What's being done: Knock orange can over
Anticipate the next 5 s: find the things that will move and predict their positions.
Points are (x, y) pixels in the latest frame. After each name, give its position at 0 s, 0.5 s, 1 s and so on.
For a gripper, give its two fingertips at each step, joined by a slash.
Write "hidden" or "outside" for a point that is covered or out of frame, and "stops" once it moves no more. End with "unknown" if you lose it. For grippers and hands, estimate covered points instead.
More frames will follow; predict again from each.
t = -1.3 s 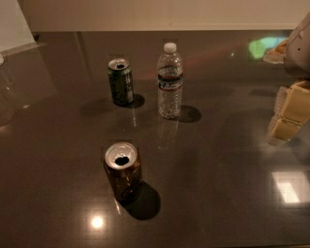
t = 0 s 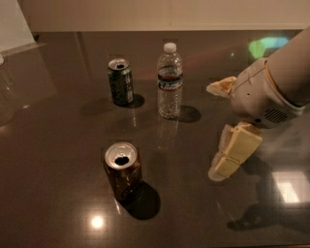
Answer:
orange can: (124, 173) (124, 173) (124, 173) (124, 173) (124, 173) (124, 172) (124, 167) (134, 155) (154, 143) (180, 134) (199, 135)
robot gripper: (213, 178)/(208, 89) (184, 195)/(179, 103) (155, 212)/(151, 117) (139, 216)/(136, 121) (128, 217)/(126, 123) (121, 201)/(123, 130) (118, 179)/(119, 143) (127, 166)/(129, 130) (147, 154)/(148, 119) (174, 145)/(171, 112) (194, 146)/(188, 114)

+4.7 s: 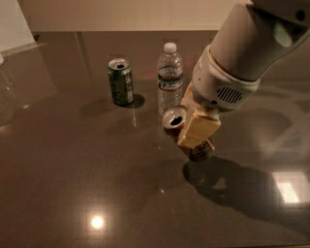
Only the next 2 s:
orange can: (188, 134) (201, 135) (208, 137) (205, 138) (198, 142)
robot gripper: (183, 145)/(178, 112) (196, 146)/(190, 115) (202, 147)/(198, 118) (203, 152)/(198, 121) (203, 164)/(197, 124)

